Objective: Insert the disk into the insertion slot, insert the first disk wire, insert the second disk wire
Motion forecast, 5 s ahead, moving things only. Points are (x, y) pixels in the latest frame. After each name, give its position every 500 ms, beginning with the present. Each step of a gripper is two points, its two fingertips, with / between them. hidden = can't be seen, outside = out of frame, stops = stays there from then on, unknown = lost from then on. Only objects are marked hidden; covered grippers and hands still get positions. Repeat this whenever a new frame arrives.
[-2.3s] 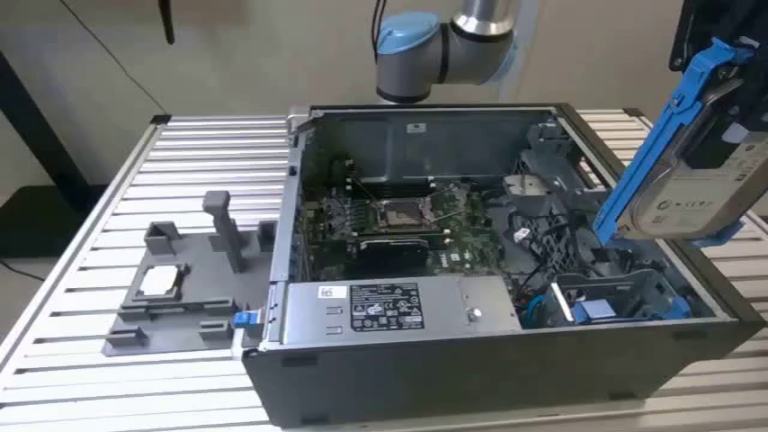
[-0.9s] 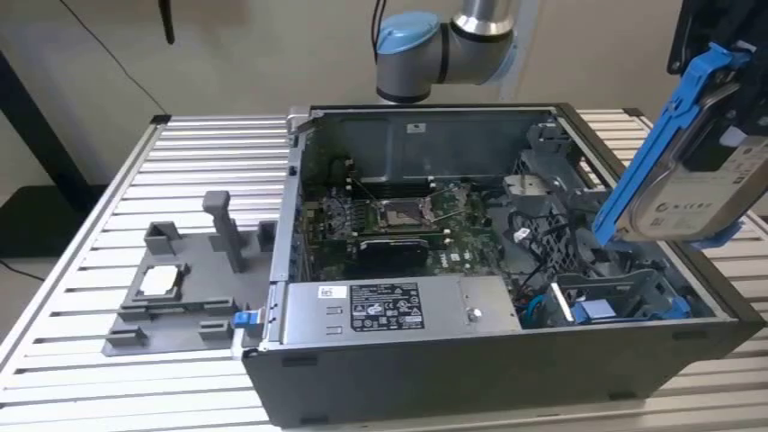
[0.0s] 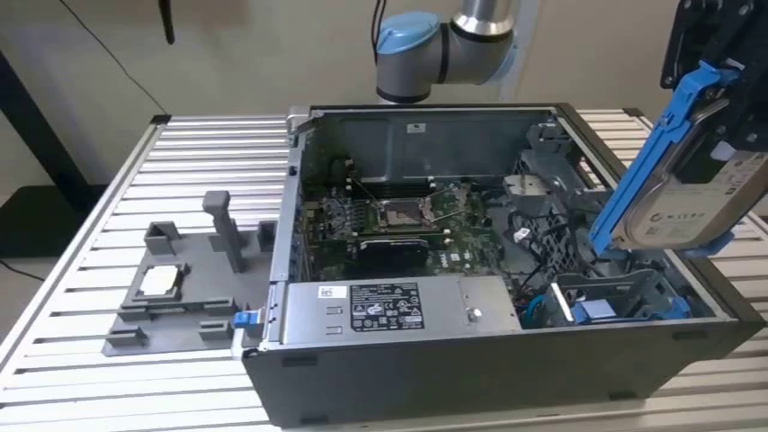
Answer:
hard disk in blue caddy: (703, 168) (701, 171) (699, 174) (697, 177) (694, 180) (689, 186) (683, 195) (677, 203) (671, 213) (665, 221) (660, 228)
gripper: (667, 161)/(687, 180) (662, 167)/(681, 186) (661, 168)/(680, 187) (661, 170)/(679, 189) (659, 172)/(677, 191) (655, 176)/(673, 195) (649, 184)/(666, 203) (644, 192)/(661, 211) (638, 201)/(654, 221) (632, 209)/(648, 228) (627, 216)/(642, 235)

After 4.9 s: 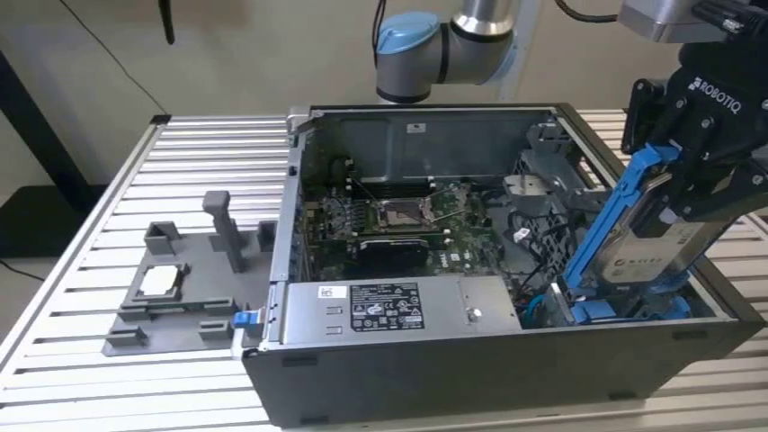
hard disk in blue caddy: (661, 227) (656, 233) (655, 236) (653, 240) (649, 245) (645, 251) (640, 258) (637, 263) (634, 268) (632, 272) (613, 298)
gripper: (628, 214)/(643, 234) (624, 219)/(638, 239) (621, 222)/(636, 242) (622, 224)/(636, 244) (619, 228)/(633, 247) (615, 235)/(628, 254) (610, 241)/(623, 260) (606, 248)/(619, 267) stops

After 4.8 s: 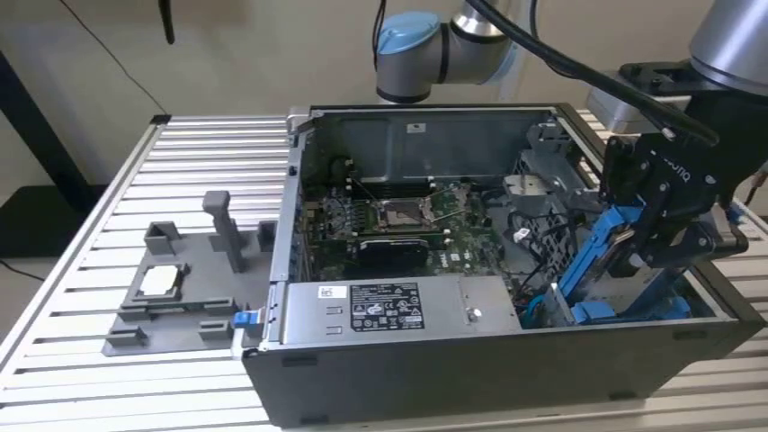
hard disk in blue caddy: (630, 275) (596, 320) stops
gripper: (604, 252)/(617, 271) (601, 246)/(621, 276) (601, 245)/(622, 276) (604, 241)/(625, 271) (610, 238)/(631, 268) (615, 231)/(636, 261) (619, 224)/(640, 254) (621, 217)/(643, 246) (626, 212)/(648, 240) stops

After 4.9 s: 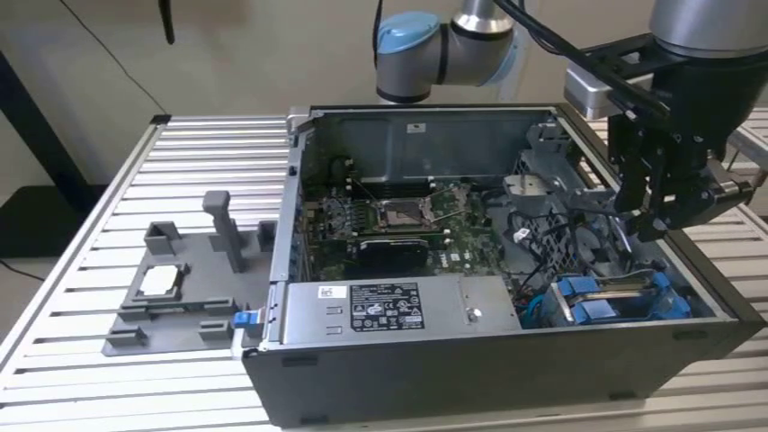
gripper: (624, 210)/(646, 237) (624, 210)/(646, 237) (627, 215)/(643, 234) (632, 221)/(637, 228) (632, 221)/(637, 228) (633, 222)/(638, 229) (633, 224)/(638, 231) (633, 227)/(638, 234) stops

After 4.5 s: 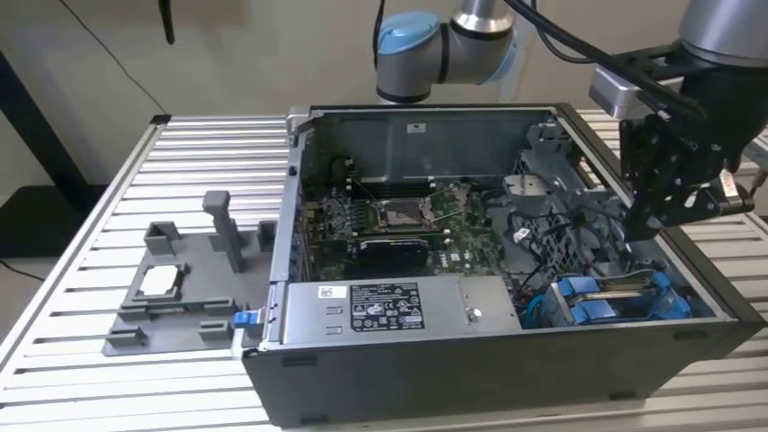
black disk wire: (593, 214) (593, 214) (593, 215) (593, 216) (594, 218) (595, 220) (596, 222) (597, 225) stops
gripper: (633, 229)/(639, 235) (629, 231)/(635, 238) (629, 233)/(634, 240) (628, 236)/(633, 243) (629, 240)/(634, 247) (632, 245)/(637, 252) (635, 252)/(641, 259) (635, 258)/(641, 265) (634, 262)/(640, 269) stops

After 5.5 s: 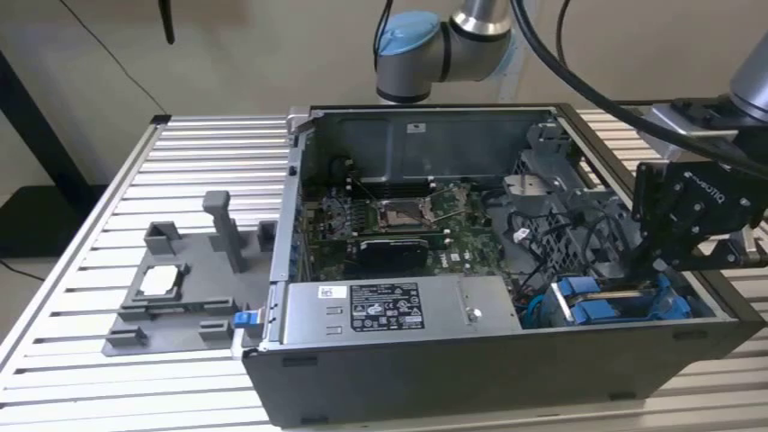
gripper: (634, 269)/(639, 276) (633, 270)/(639, 277) (632, 270)/(638, 277) (631, 272)/(636, 279) (630, 273)/(635, 281) (629, 272)/(636, 282) (629, 265)/(641, 283) (635, 256)/(648, 275) (640, 249)/(654, 267) (647, 240)/(661, 259) (651, 234)/(666, 253)

